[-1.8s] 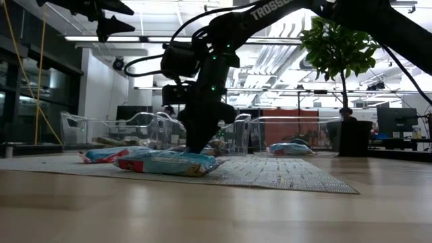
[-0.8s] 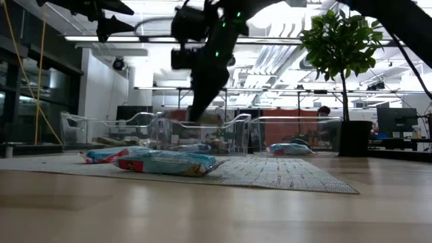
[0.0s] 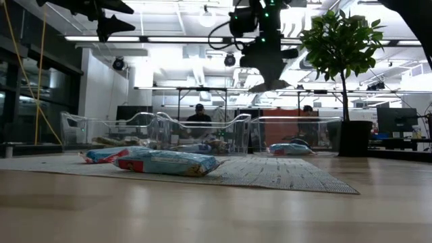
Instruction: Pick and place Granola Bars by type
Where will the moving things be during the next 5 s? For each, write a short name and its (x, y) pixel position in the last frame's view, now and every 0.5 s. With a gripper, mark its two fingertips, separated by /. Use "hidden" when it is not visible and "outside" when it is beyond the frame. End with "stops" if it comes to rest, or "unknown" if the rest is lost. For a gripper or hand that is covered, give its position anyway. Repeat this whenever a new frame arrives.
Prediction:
granola bar in dark reddish wrapper: (269, 86) (280, 111) (285, 134) (285, 150) stops
robot's right gripper: (269, 89)/(271, 88) (276, 103)/(279, 102) (289, 132)/(292, 131) (269, 116)/(276, 118) (197, 56)/(197, 63) (168, 60)/(173, 68) (171, 86)/(183, 100) (161, 109)/(179, 125) (157, 119)/(177, 129) (154, 146)/(175, 154) (151, 165)/(172, 168)

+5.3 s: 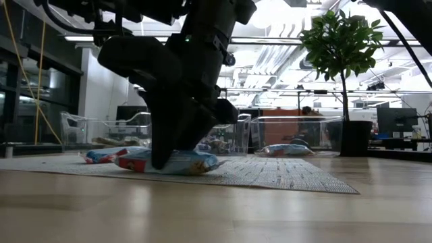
granola bar in blue wrapper: (167, 162) (165, 138) (220, 91) (266, 82) (293, 111) (290, 143) (290, 150) stops
robot's left gripper: (132, 33)/(132, 17) (132, 33)/(132, 17) (129, 37)/(130, 20) (129, 38)/(129, 22) (129, 39)/(129, 22) (129, 39)/(129, 23) (129, 39)/(129, 24) (111, 57)/(117, 41) (94, 74)/(100, 58) (113, 109)/(119, 96) (100, 146)/(112, 141)
robot's right gripper: (160, 167)/(170, 168) (158, 145)/(162, 146) (203, 82)/(205, 83) (268, 81)/(269, 80) (302, 112)/(303, 112) (294, 120)/(298, 118) (252, 89)/(258, 94) (208, 45)/(218, 55) (284, 76)/(293, 76) (298, 61)/(307, 73) (290, 50)/(299, 64)

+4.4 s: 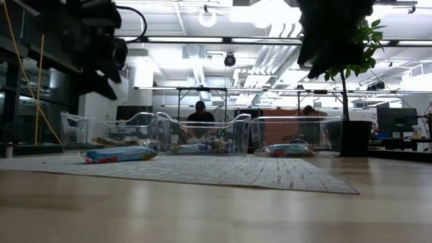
granola bar in blue wrapper: (119, 155) (119, 155) (119, 155) (119, 155) (154, 117) (189, 79) (223, 51) (250, 68) (265, 86) (269, 97) (273, 105)
gray woven placemat: (189, 169) (189, 169) (189, 169) (189, 169) (193, 169) (196, 169) stops
robot's left gripper: (116, 99)/(120, 83) (104, 139)/(115, 132) (122, 137)/(132, 134) (124, 150)/(134, 150) (122, 160)/(131, 161) (129, 149)/(131, 149) (227, 40)/(228, 39) (248, 61)/(249, 60) (271, 83)/(272, 83) (272, 101)/(272, 100) (275, 96)/(278, 96)
robot's right gripper: (299, 69)/(308, 79) (291, 51)/(300, 65) (291, 50)/(299, 64) (291, 48)/(299, 63) (291, 48)/(299, 63) (291, 48)/(299, 63) (291, 48)/(298, 63) (289, 48)/(298, 63) (286, 47)/(296, 62) (284, 45)/(293, 60) (282, 42)/(291, 58)

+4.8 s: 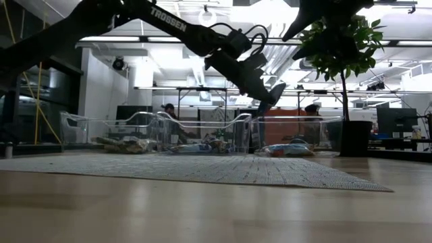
granola bar in blue wrapper: (271, 99) (276, 114) (280, 128) (284, 142) stops
robot's left gripper: (274, 100)/(274, 100) (279, 95)/(283, 93) (242, 52)/(242, 41) (193, 14)/(191, 4) (147, 16)/(146, 12) (136, 36)/(136, 34) (136, 47)/(135, 46) (137, 54)/(137, 52) (132, 81)/(132, 81) (119, 107)/(119, 107) (113, 117)/(113, 117)
robot's right gripper: (282, 43)/(292, 58) (282, 42)/(291, 58) (284, 43)/(292, 58) (287, 41)/(294, 56) (289, 36)/(295, 51) (310, 22)/(312, 40) (330, 29)/(328, 37) (344, 10)/(344, 10) (340, 53)/(340, 53) (345, 68)/(345, 68) (344, 75)/(344, 75)

